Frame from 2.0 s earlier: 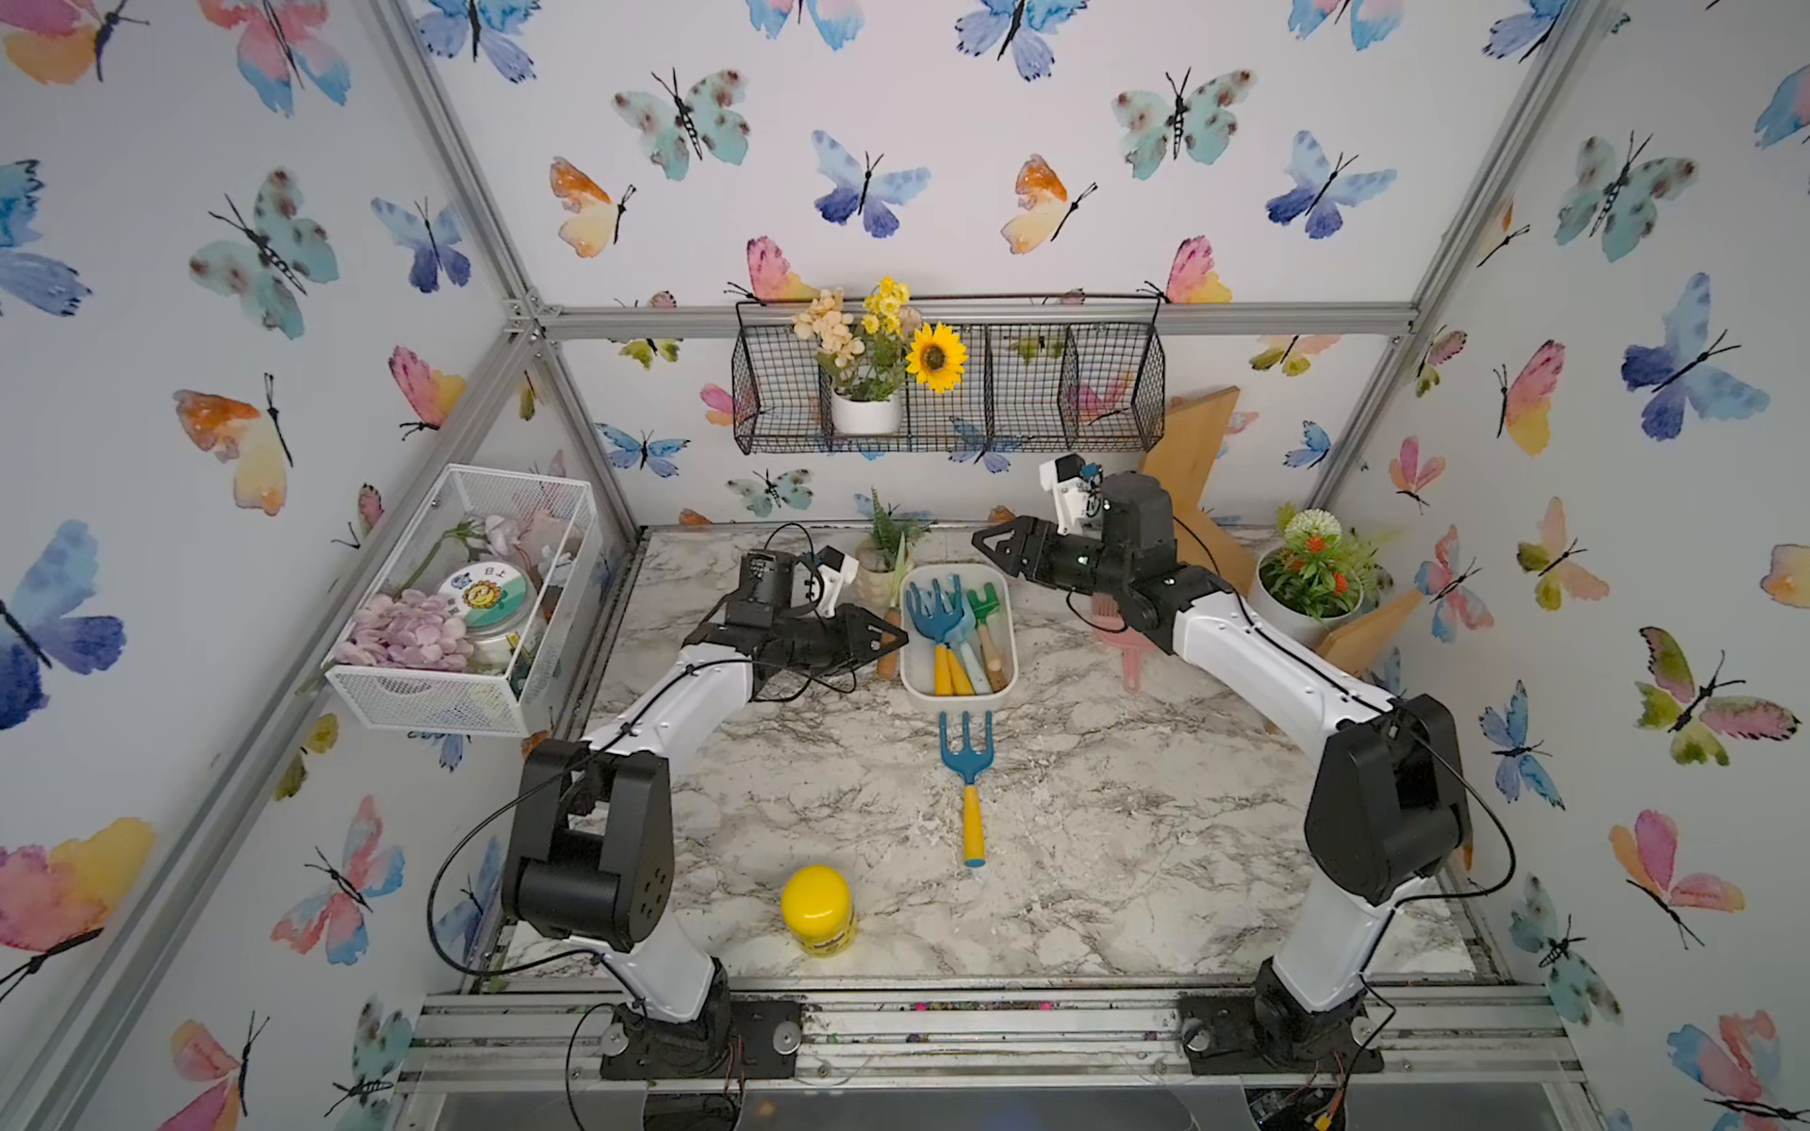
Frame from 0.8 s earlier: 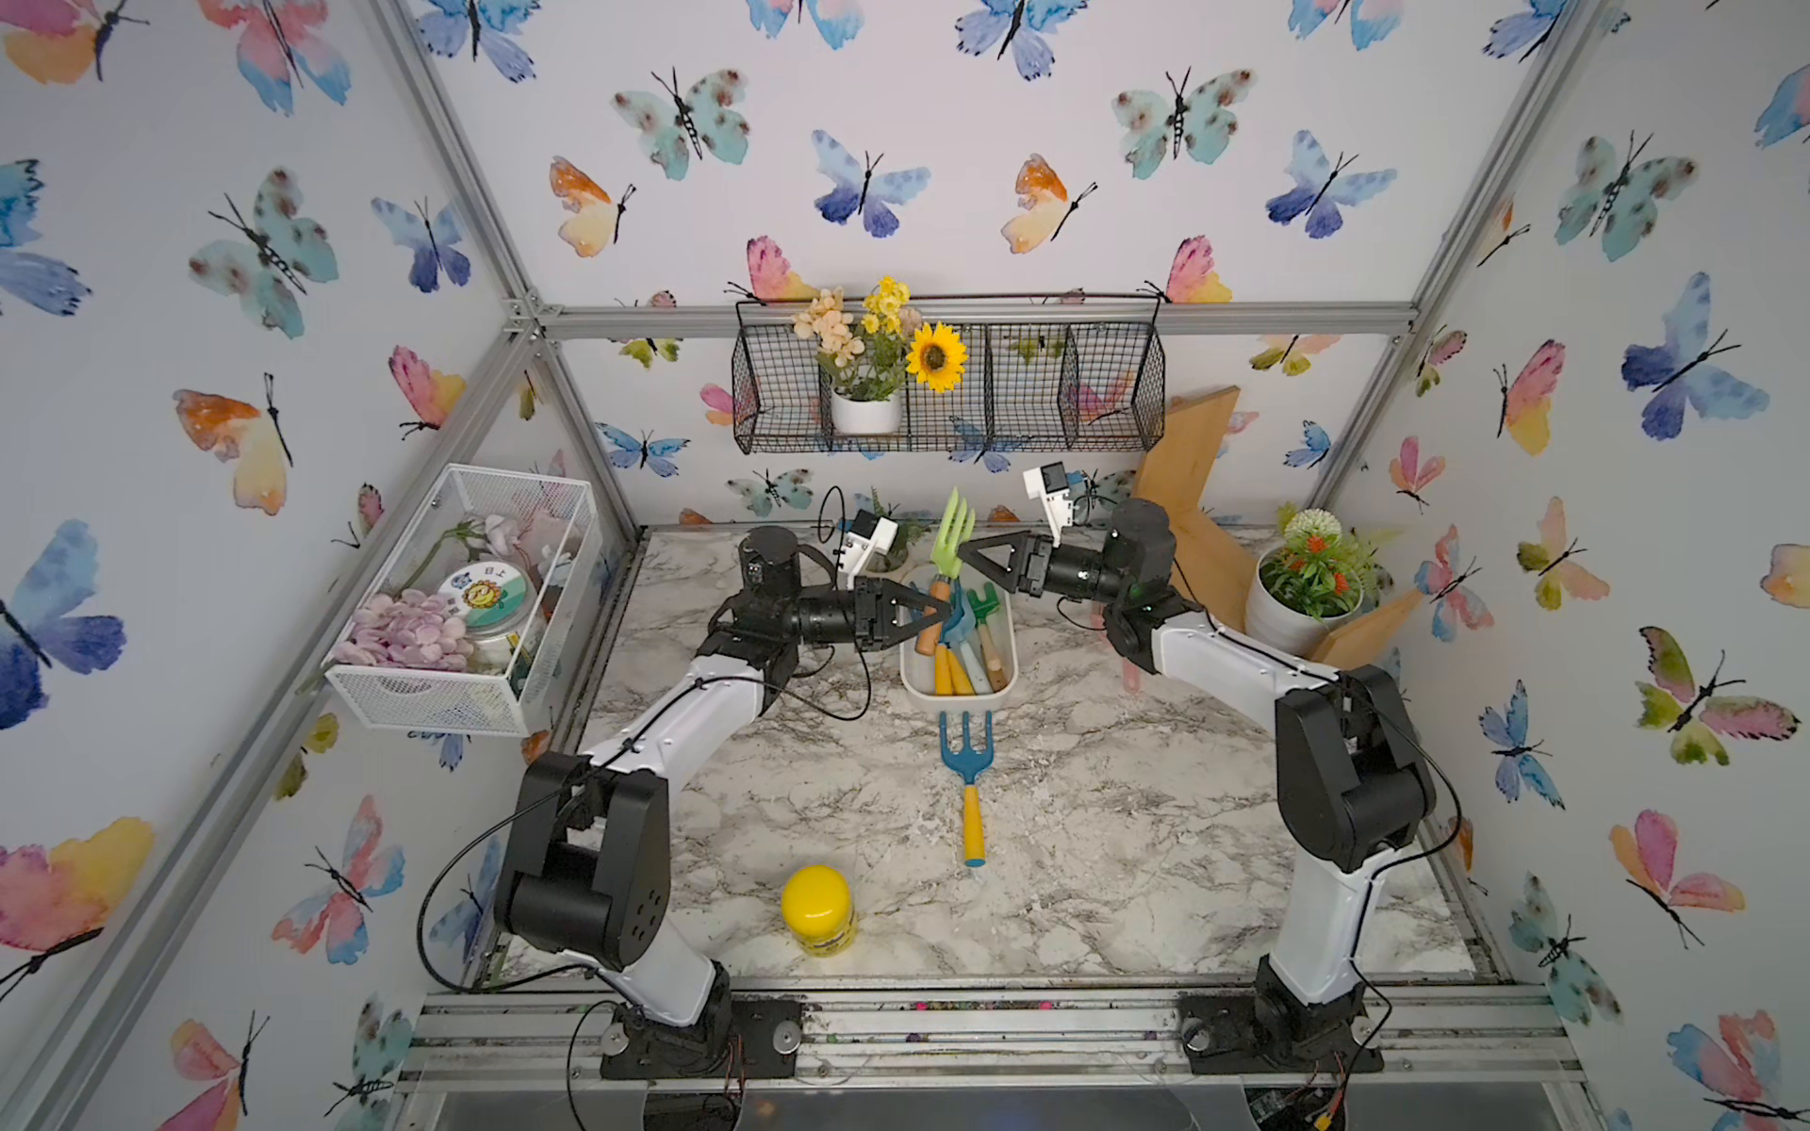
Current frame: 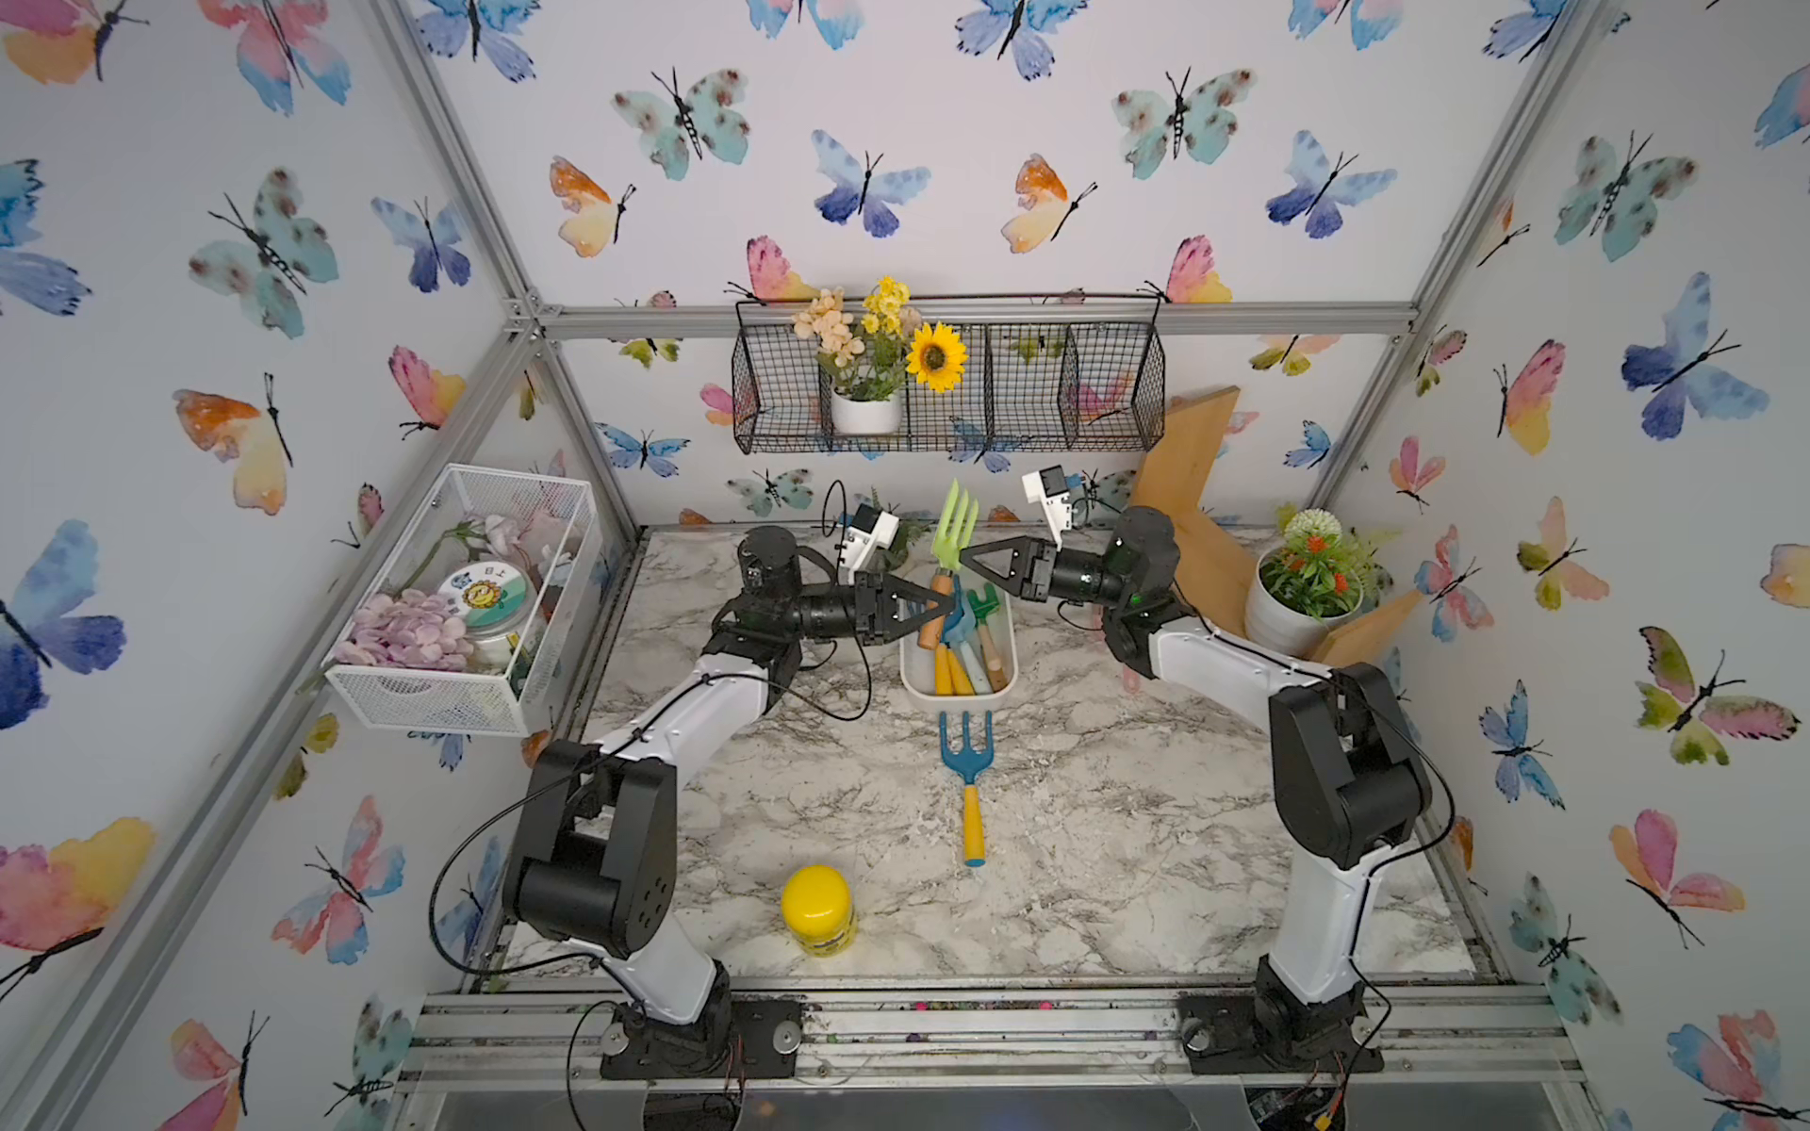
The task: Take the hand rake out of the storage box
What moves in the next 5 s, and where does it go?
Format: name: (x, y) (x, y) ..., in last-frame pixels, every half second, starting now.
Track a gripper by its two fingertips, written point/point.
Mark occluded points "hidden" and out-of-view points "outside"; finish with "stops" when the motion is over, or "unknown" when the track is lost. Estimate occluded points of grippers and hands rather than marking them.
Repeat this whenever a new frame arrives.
light green hand fork with wooden handle: (945, 565) (936, 572) (932, 578) (934, 583) (949, 601) (1015, 725) (1036, 790) stops
left gripper: (953, 597)/(950, 605) (945, 600)/(942, 612) (942, 603)/(939, 617) (949, 604)/(945, 618) (933, 604)/(923, 623) (886, 604)/(877, 627) (873, 604)/(865, 627) (878, 607)/(870, 631) (879, 608)/(871, 633) (882, 608)/(873, 631) (943, 643)/(922, 652)
right gripper: (961, 546)/(964, 560) (958, 554)/(961, 568) (954, 557)/(957, 571) (949, 552)/(952, 566) (967, 569)/(970, 579) (1025, 687)/(1028, 696) (1040, 752)/(1042, 761) (1032, 753)/(1034, 761) (1032, 745)/(1034, 756) (1040, 740)/(1045, 755) (1055, 653)/(1067, 672)

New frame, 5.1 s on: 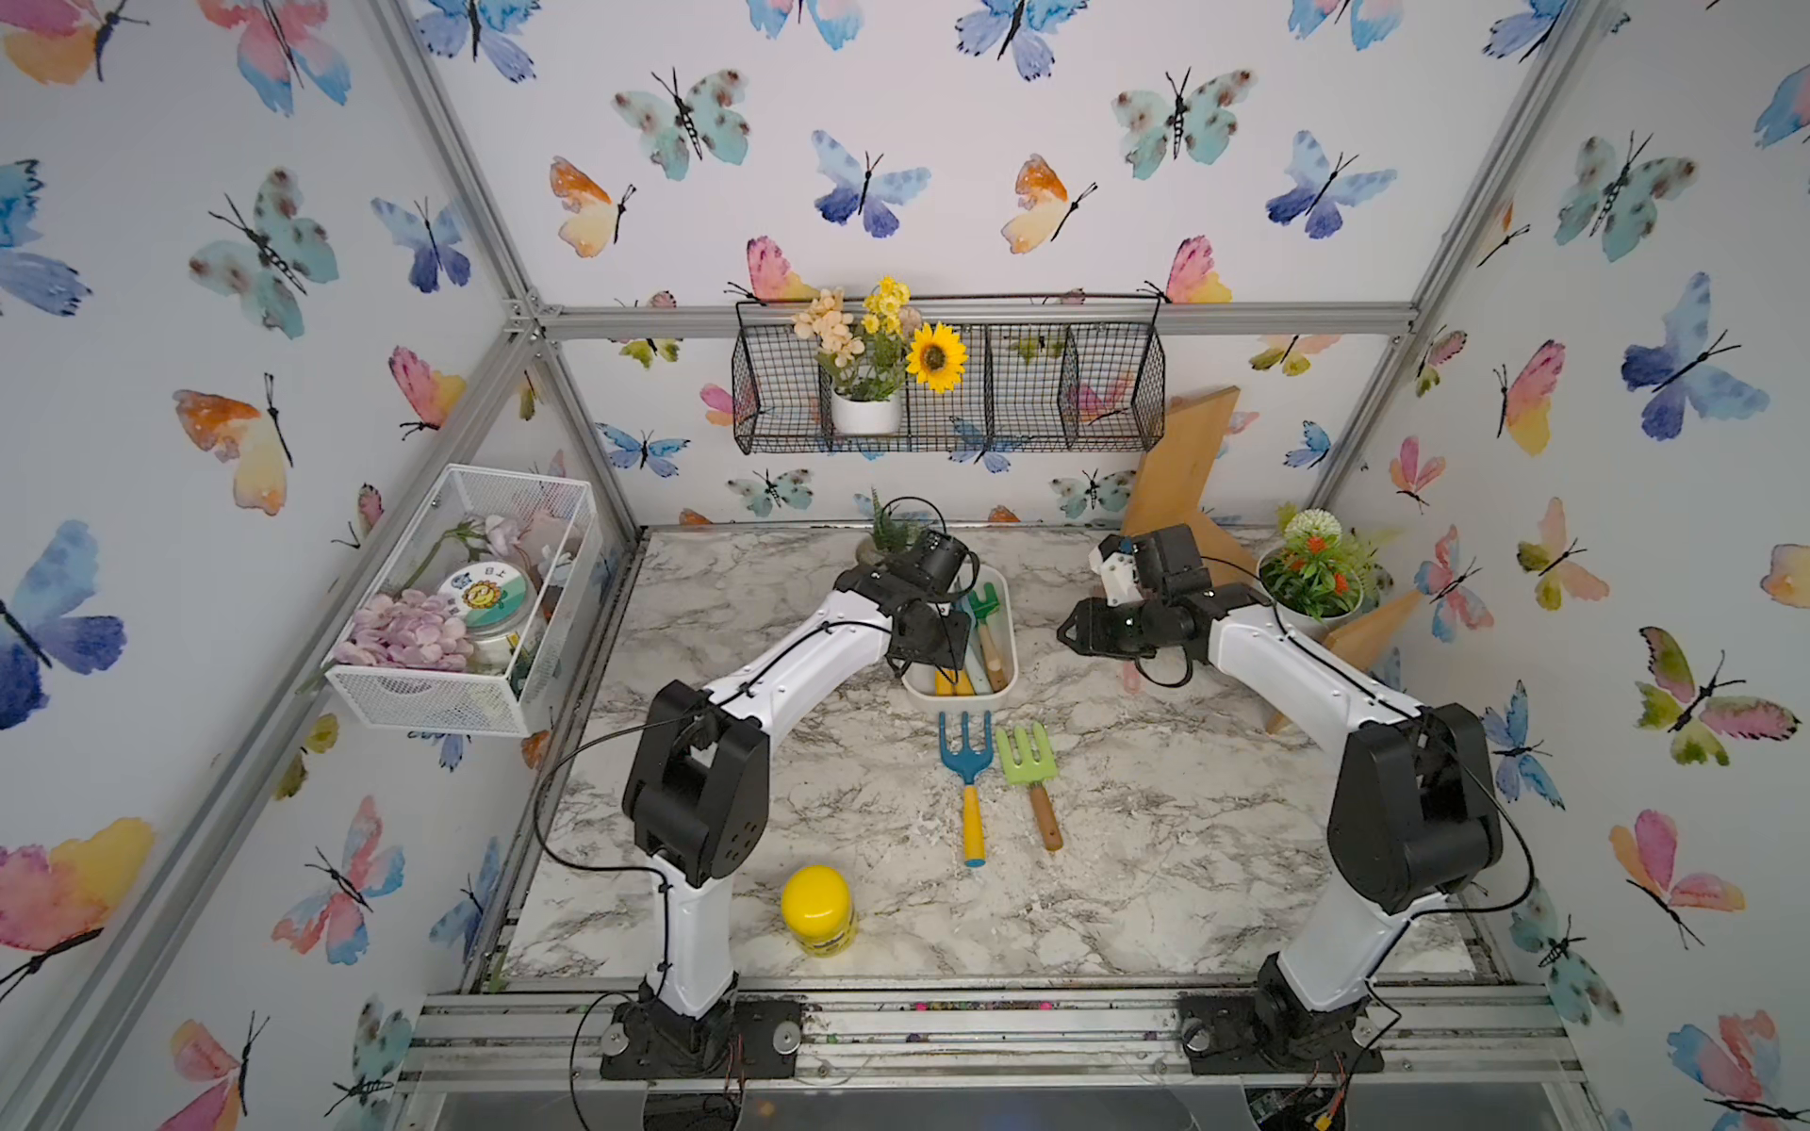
blue hand rake with yellow handle: (939, 636) (939, 636) (939, 636) (932, 655) (906, 701) (881, 747) (876, 782) (893, 793) stops
left gripper: (961, 653)/(936, 659) (956, 650)/(933, 654) (953, 647)/(934, 650) (940, 663)/(926, 666) (915, 709)/(899, 711) (889, 756)/(873, 756) (885, 789)/(868, 789) (901, 798)/(884, 798) (909, 796)/(888, 796) (873, 729)/(851, 734) (851, 690)/(829, 698)
right gripper: (1058, 628)/(1072, 647) (1061, 635)/(1075, 655) (1063, 639)/(1077, 659) (1063, 641)/(1077, 661) (1062, 641)/(1077, 660) (1061, 640)/(1077, 659) (1060, 641)/(1077, 660) (1059, 642)/(1076, 662) (1039, 615)/(1056, 635) (968, 632)/(990, 634) (941, 657)/(964, 646)

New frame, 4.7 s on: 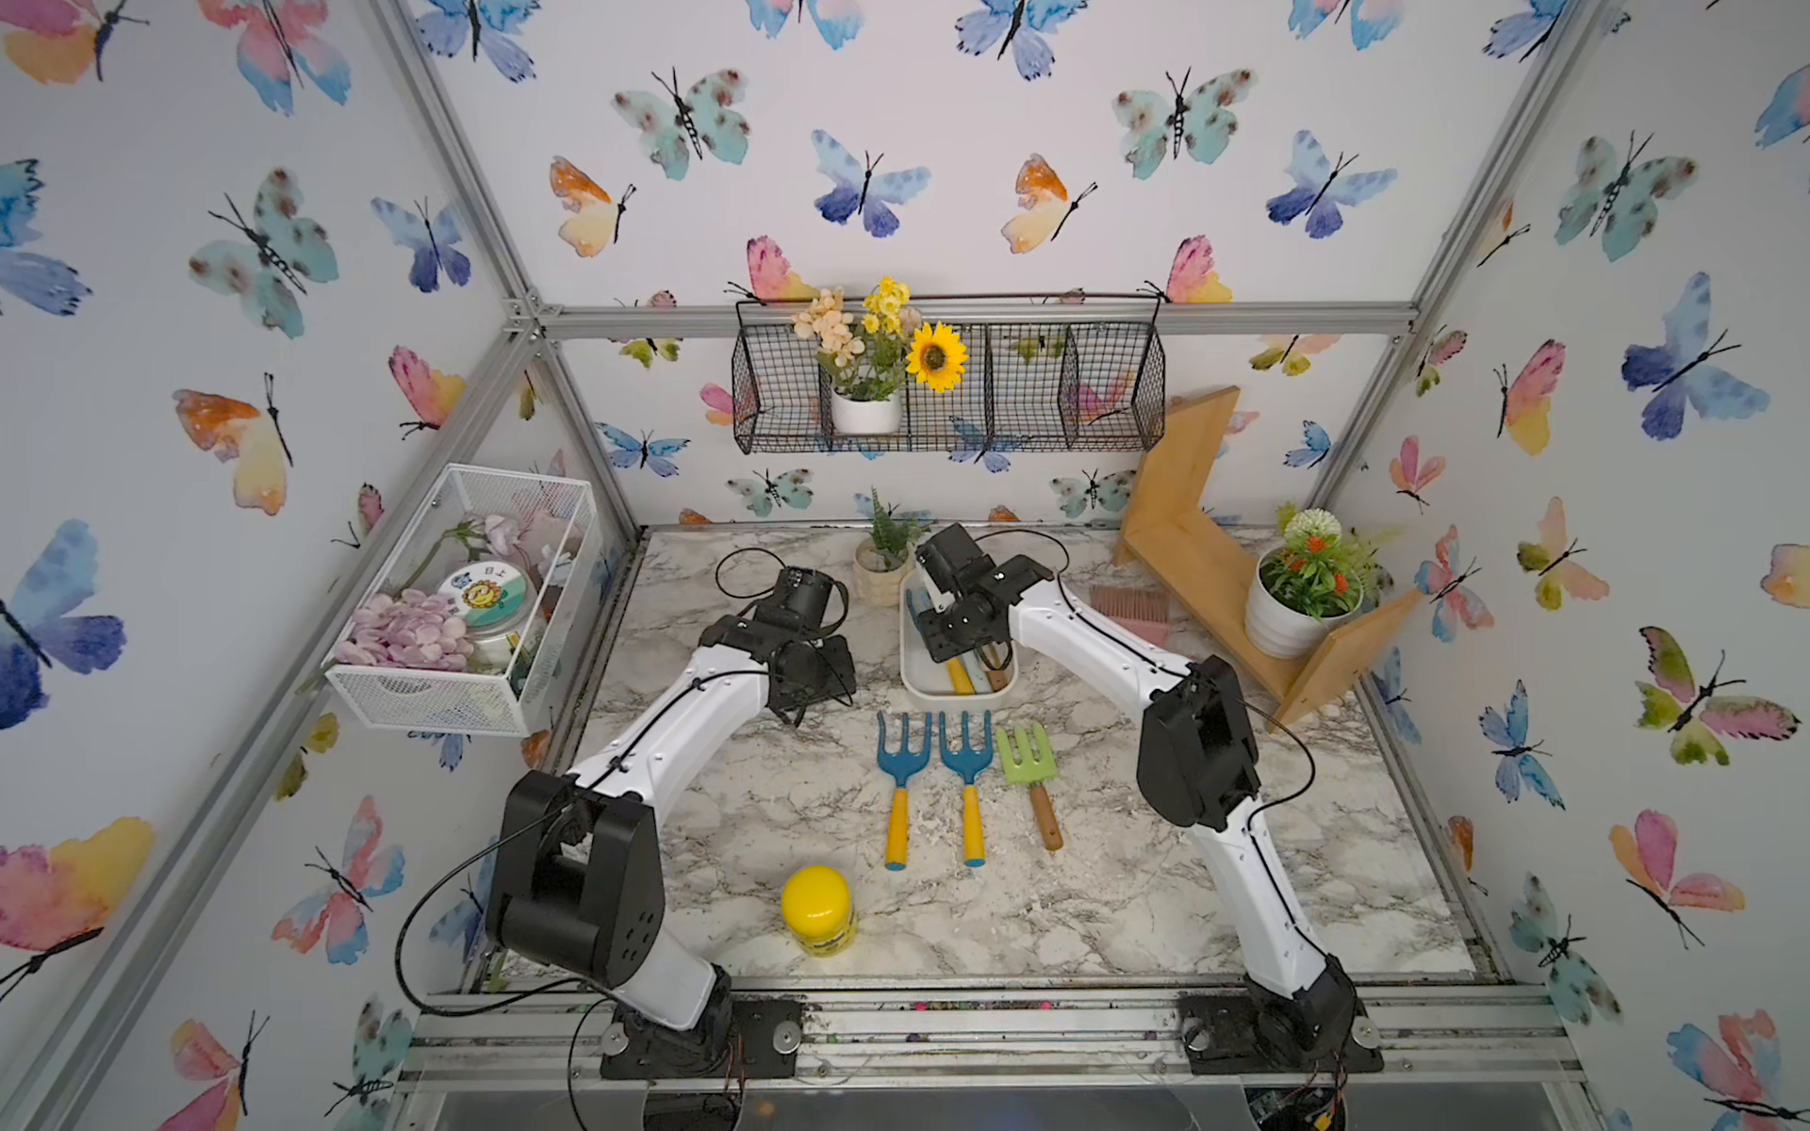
pale blue hand fork: (970, 636) (963, 636) (959, 636) (961, 632) (978, 612) (1054, 659) (1103, 759) (1100, 780) (1090, 787) stops
left gripper: (851, 690)/(829, 698) (851, 690)/(828, 699) (849, 693)/(826, 701) (849, 692)/(826, 701) (849, 689)/(826, 698) (851, 680)/(829, 689) (852, 676)/(830, 684) (855, 668)/(832, 676) (867, 659)/(844, 666) (914, 651)/(886, 656) (963, 653)/(931, 656)
right gripper: (931, 650)/(956, 642) (946, 659)/(968, 648) (954, 659)/(971, 650) (957, 655)/(974, 646) (970, 634)/(987, 626) (1049, 674)/(1066, 668) (1099, 771)/(1116, 766) (1095, 791)/(1112, 788) (1086, 797)/(1105, 795) (1076, 776)/(1102, 777) (1072, 723)/(1098, 728)

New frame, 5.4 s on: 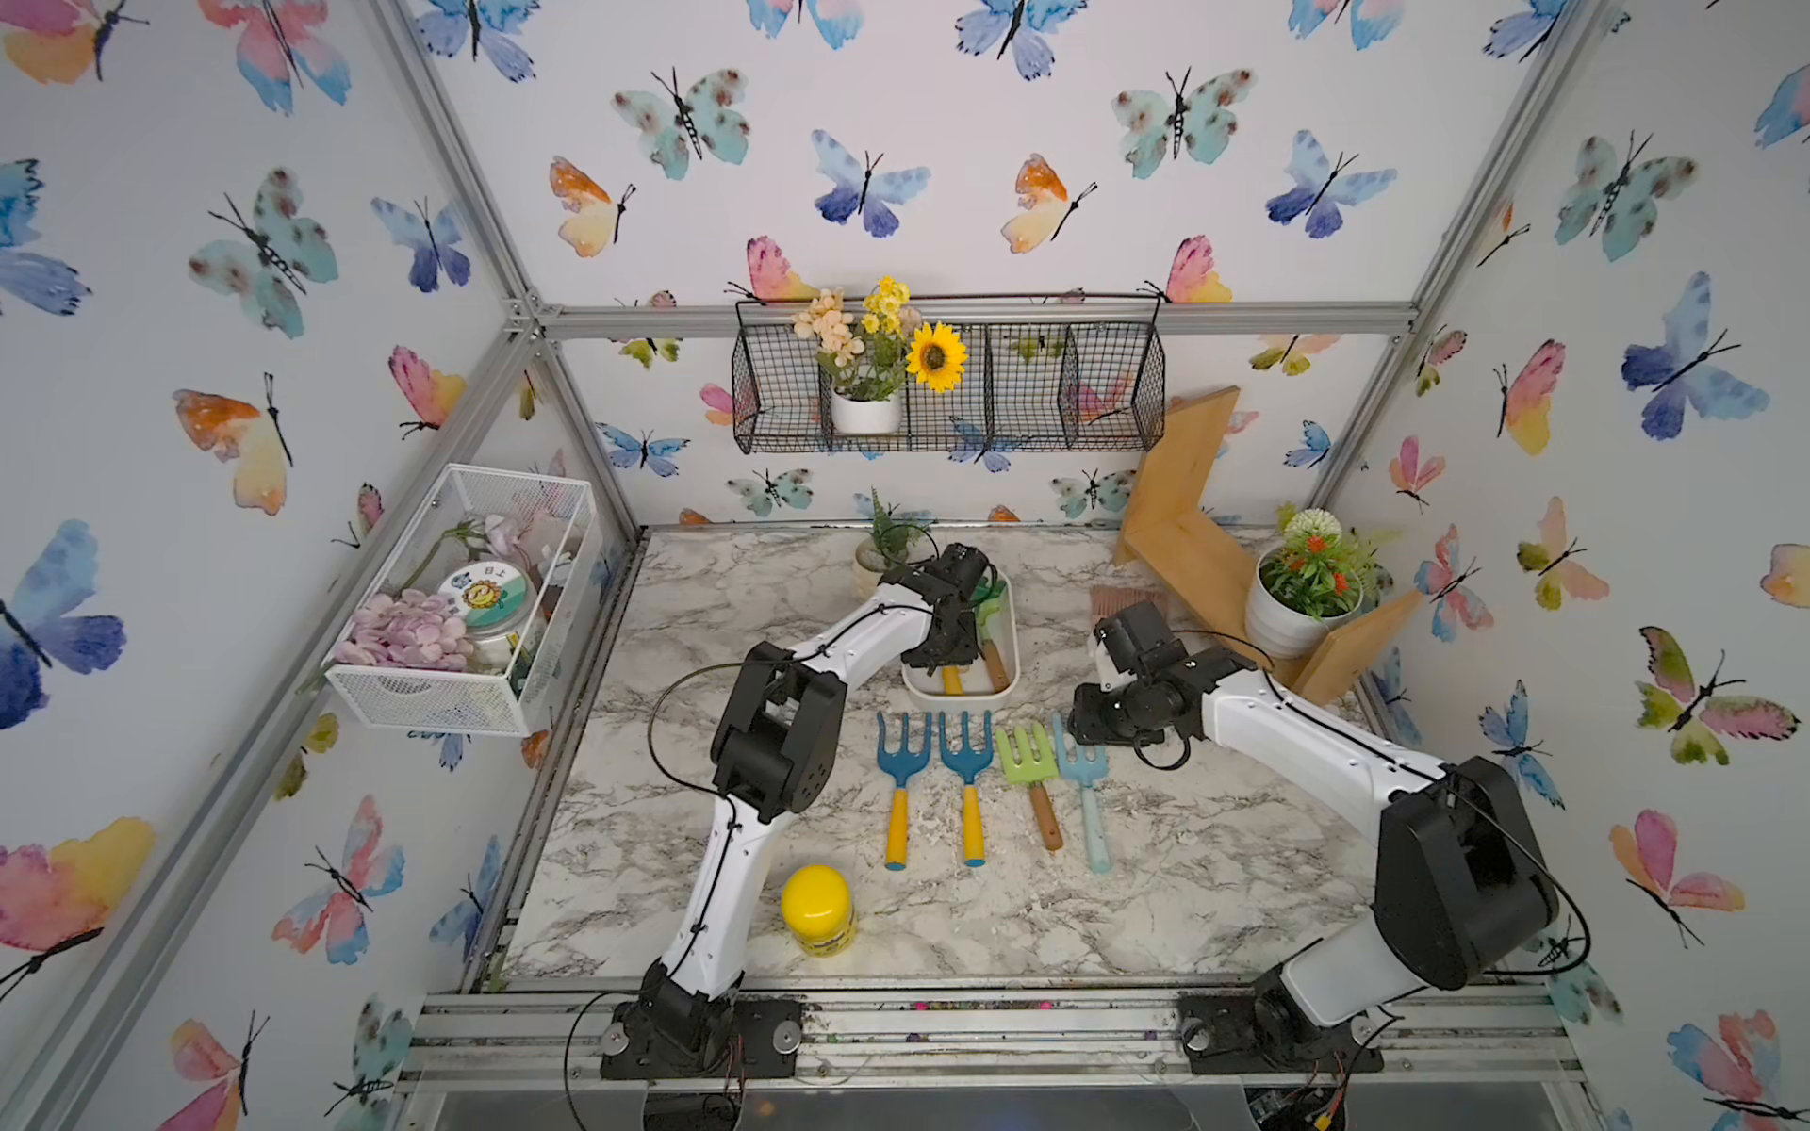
blue hand rake with yellow handle: (942, 642) (942, 636) (942, 602) (895, 641) (842, 752) (836, 779) stops
left gripper: (959, 653)/(933, 656) (950, 650)/(933, 650) (950, 616)/(933, 616) (903, 658)/(886, 658) (848, 769)/(831, 769) (842, 794)/(825, 794) (847, 797)/(828, 797) (842, 754)/(813, 759) (838, 707)/(806, 712) stops
right gripper: (1075, 729)/(1100, 735) (1075, 732)/(1100, 738) (1075, 732)/(1100, 738) (1071, 725)/(1097, 731) (1062, 708)/(1088, 713) (1052, 688)/(1077, 694) (1011, 646)/(1036, 651) (972, 638)/(999, 642) (953, 628)/(984, 631) stops

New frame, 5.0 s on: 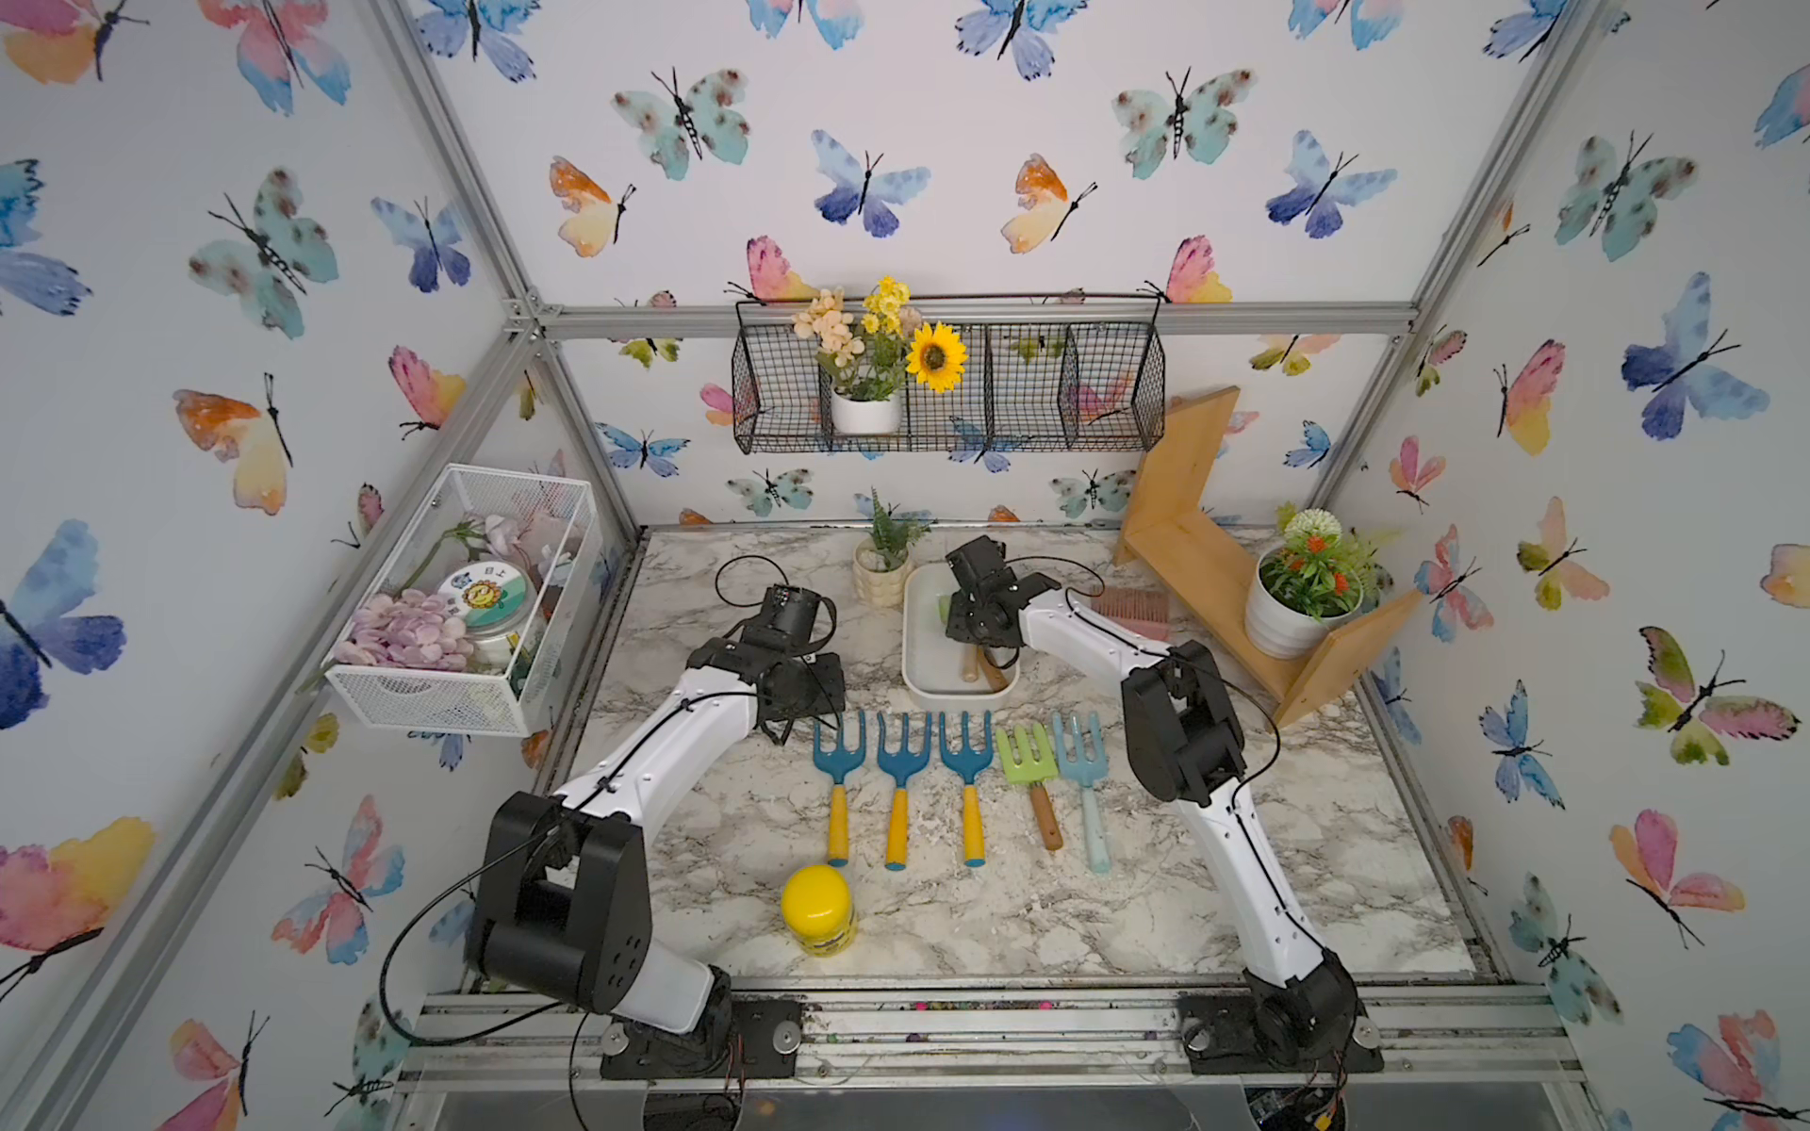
dark green hand rake with wooden handle: (976, 628) (1002, 599) (1111, 674) (1159, 777) (1154, 793) (1151, 799) (1149, 796) stops
left gripper: (843, 704)/(812, 710) (843, 697)/(812, 703) (841, 698)/(810, 703) (843, 687)/(812, 692) (843, 684)/(812, 690) (843, 684)/(812, 690) (852, 682)/(821, 688) (908, 672)/(874, 674) (967, 645)/(934, 648) (991, 649)/(959, 655) (990, 645)/(968, 649)
right gripper: (964, 633)/(981, 633) (993, 604)/(1010, 604) (1103, 675)/(1120, 673) (1148, 773)/(1165, 771) (1142, 784)/(1159, 781) (1140, 790)/(1157, 788) (1137, 787)/(1154, 784) (1128, 779)/(1152, 776) (1126, 747)/(1157, 747) (1126, 730)/(1157, 730) (1126, 730)/(1157, 730)

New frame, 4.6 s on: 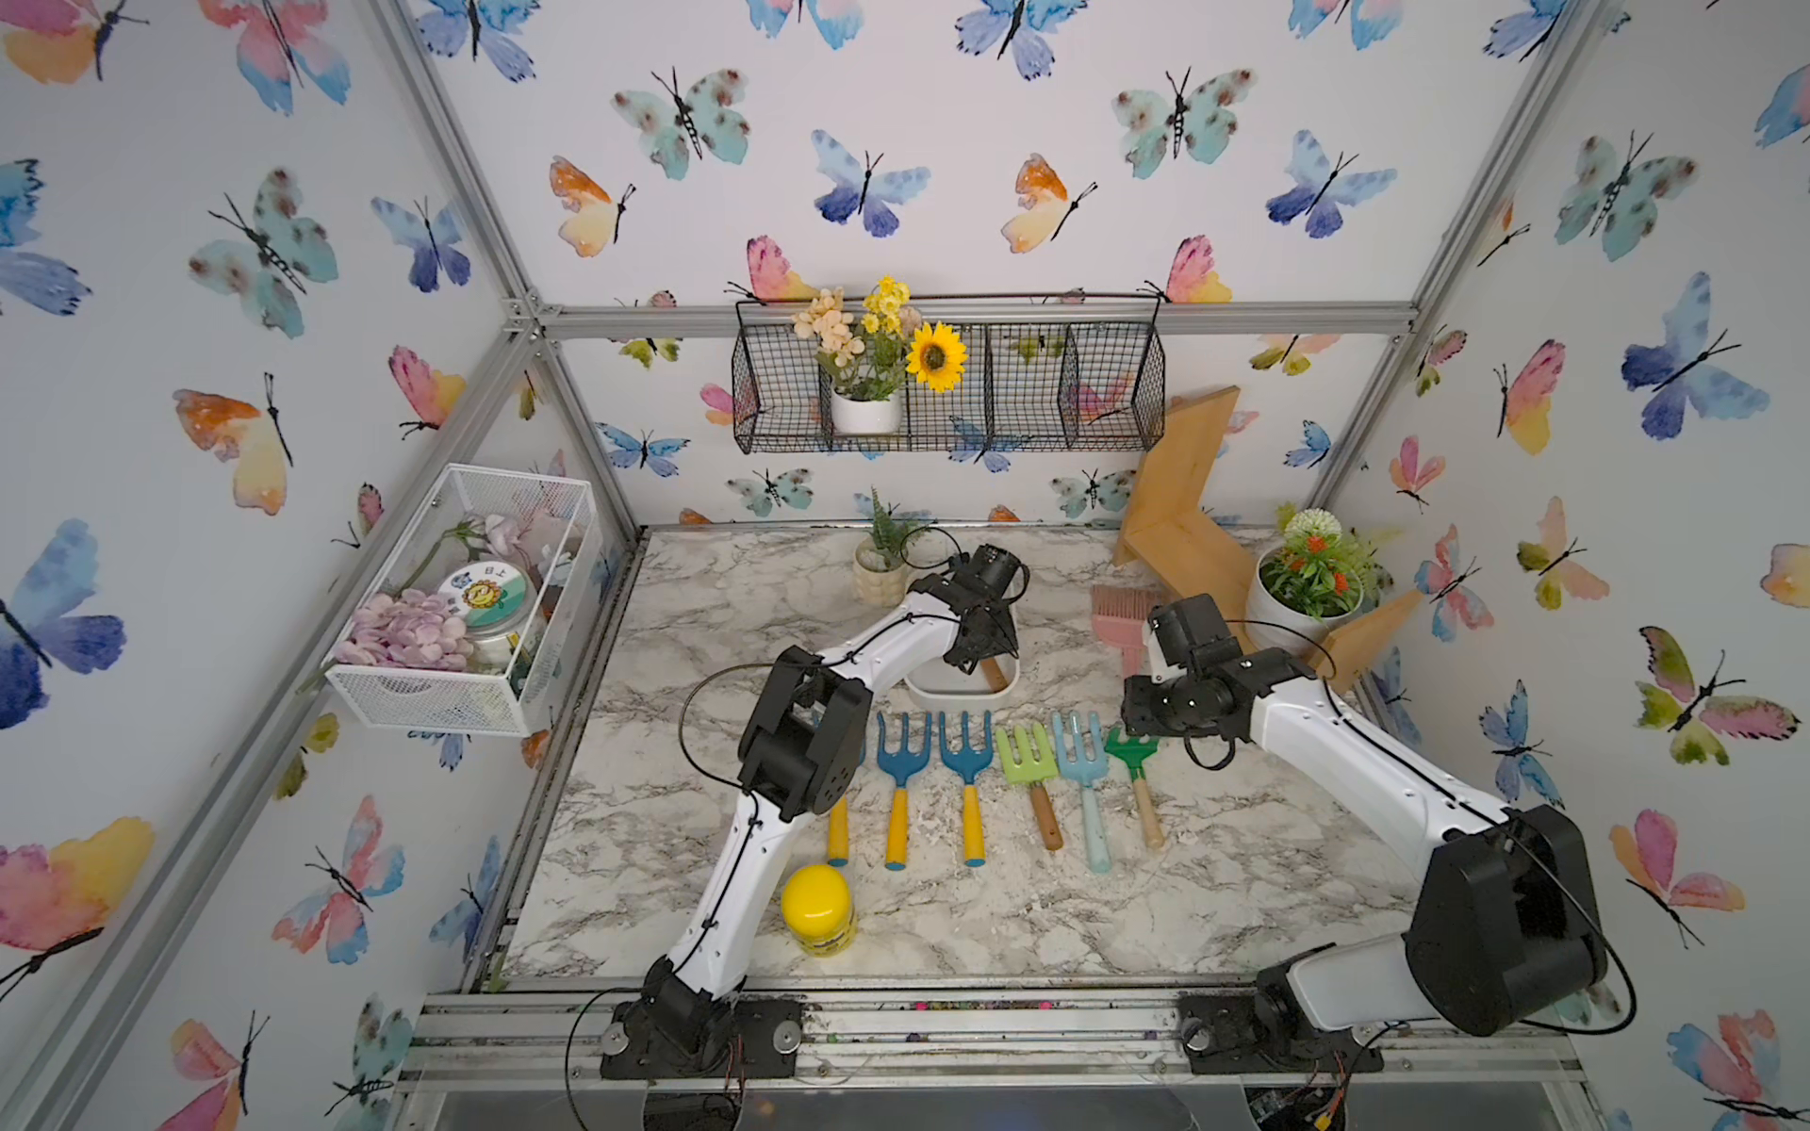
light green hand rake with wooden handle: (976, 639) (978, 637) (945, 595) (822, 697) (781, 752) (773, 776) stops
left gripper: (995, 650)/(964, 656) (989, 644)/(969, 647) (954, 613)/(937, 616) (828, 716)/(812, 716) (786, 762)/(769, 762) (781, 778)/(764, 778) (779, 776)/(754, 777) (783, 740)/(747, 742) (781, 677)/(747, 680) (752, 699)/(718, 705) (768, 701)/(729, 704)
right gripper: (1126, 727)/(1157, 727) (1126, 731)/(1157, 731) (1122, 734)/(1153, 734) (1111, 728)/(1142, 728) (1104, 715)/(1135, 718) (1094, 703)/(1125, 706) (1091, 698)/(1122, 701) (1094, 692)/(1125, 695) (1121, 674)/(1152, 677) (1165, 691)/(1199, 697) (1173, 690)/(1210, 696)

